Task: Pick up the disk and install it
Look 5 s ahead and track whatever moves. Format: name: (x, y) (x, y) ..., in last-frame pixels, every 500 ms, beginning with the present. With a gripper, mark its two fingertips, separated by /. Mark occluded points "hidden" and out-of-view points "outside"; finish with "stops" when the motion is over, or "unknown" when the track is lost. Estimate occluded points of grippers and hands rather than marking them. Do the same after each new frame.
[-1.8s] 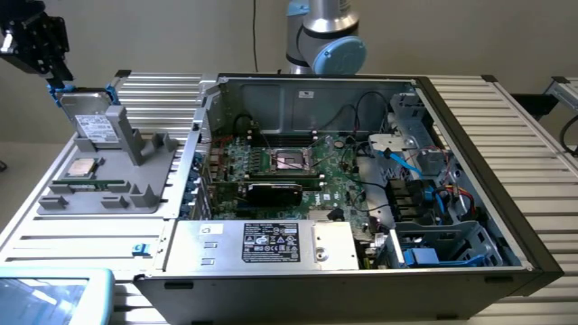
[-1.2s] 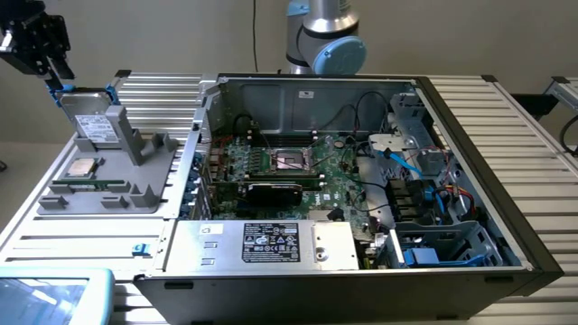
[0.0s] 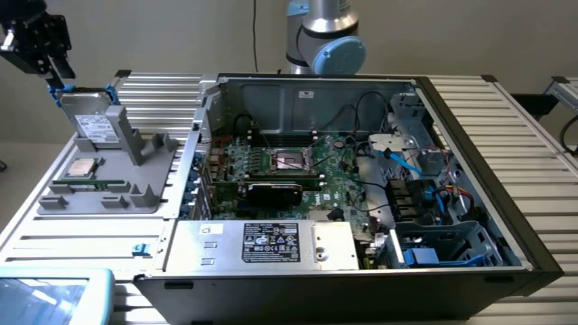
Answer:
gripper: (52, 91)/(61, 81) (52, 91)/(61, 81) (52, 91)/(61, 81) (52, 91)/(62, 80) (51, 93)/(63, 81) (53, 97)/(65, 85) (55, 102)/(66, 89) (57, 106)/(69, 93) (60, 110)/(71, 97) stops

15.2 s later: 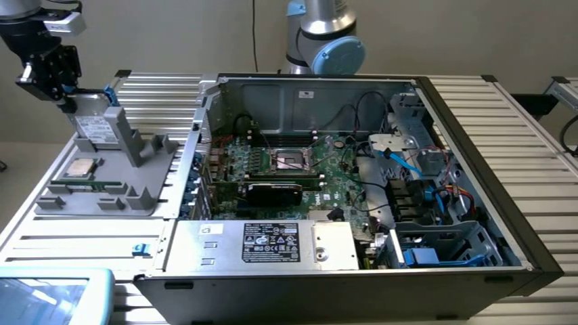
gripper: (64, 114)/(72, 106) (64, 114)/(71, 106) (64, 114)/(71, 105) (62, 111)/(69, 102) (60, 108)/(68, 99) (60, 106)/(68, 97) (61, 105)/(68, 97) (61, 105)/(68, 97) (62, 106)/(69, 98) (62, 108)/(71, 97) (59, 110)/(73, 94)

